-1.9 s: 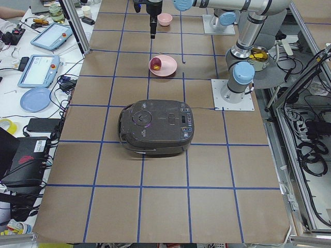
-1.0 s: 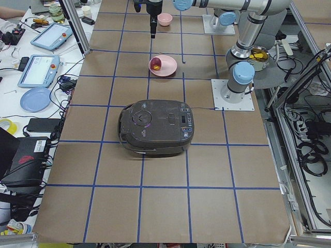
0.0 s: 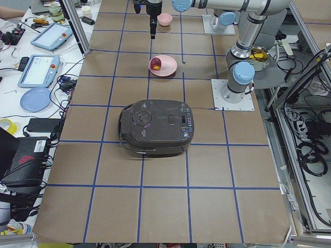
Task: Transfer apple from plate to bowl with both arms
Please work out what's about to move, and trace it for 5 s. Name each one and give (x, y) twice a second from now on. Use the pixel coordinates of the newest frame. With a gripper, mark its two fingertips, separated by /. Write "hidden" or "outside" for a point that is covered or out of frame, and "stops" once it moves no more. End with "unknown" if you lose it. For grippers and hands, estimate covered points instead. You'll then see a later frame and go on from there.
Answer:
red-yellow apple: (156, 64) (156, 64) (156, 64) (156, 64) (156, 64) (156, 64) (156, 64) (156, 64) (155, 60) (154, 55) (153, 50)
left gripper: (153, 39)/(153, 37) (153, 39)/(153, 36) (151, 43)/(151, 40) (150, 49)/(150, 45) (151, 55)/(151, 51) (154, 63)/(154, 59) (155, 67)/(155, 62) (155, 68)/(155, 63) (153, 65)/(154, 60) (152, 60)/(152, 55) (151, 54)/(151, 50)
right gripper: outside outside outside outside outside (164, 17)/(164, 14) (163, 16)/(163, 14) (162, 15)/(162, 13) (162, 19)/(162, 17) (163, 24)/(163, 22) (163, 27)/(163, 25)

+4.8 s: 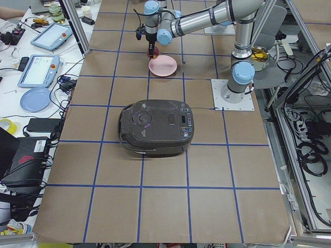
red-yellow apple: (153, 52) (153, 46) (152, 40) (152, 35) (154, 31) (156, 31) (159, 33) (162, 35) stops
left gripper: (151, 56)/(152, 52) (151, 50)/(151, 46) (151, 44)/(151, 40) (151, 39)/(152, 34) (154, 35)/(154, 30) (157, 35)/(157, 31) (160, 37)/(160, 32) (163, 38)/(162, 34) (158, 35)/(158, 31) (153, 33)/(153, 29) (154, 35)/(154, 32)

